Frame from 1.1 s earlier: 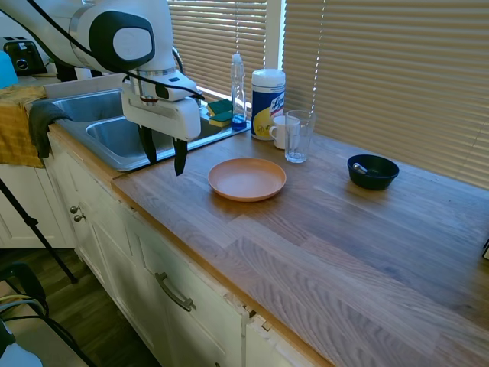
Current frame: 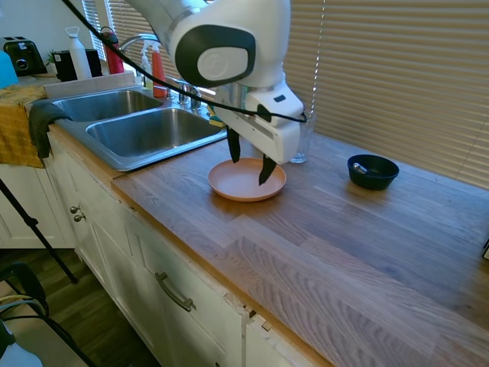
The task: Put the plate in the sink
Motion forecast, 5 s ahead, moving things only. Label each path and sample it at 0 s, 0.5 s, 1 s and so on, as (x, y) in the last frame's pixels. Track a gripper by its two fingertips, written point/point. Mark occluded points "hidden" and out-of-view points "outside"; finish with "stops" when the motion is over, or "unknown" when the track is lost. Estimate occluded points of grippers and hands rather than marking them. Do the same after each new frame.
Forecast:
orange plate: (247, 179) (247, 179) (247, 179) (245, 178) (241, 173) (236, 167) (226, 157) (183, 115) (170, 109) (145, 117) (142, 144)
gripper: (256, 178)/(232, 159) (283, 187)/(259, 166) (284, 192)/(261, 171) (281, 189)/(261, 171) (273, 189)/(263, 180) (266, 183)/(265, 183) (256, 161)/(256, 161) (211, 117)/(211, 117) (194, 113)/(194, 113) (168, 118)/(168, 118) (162, 143)/(162, 143)

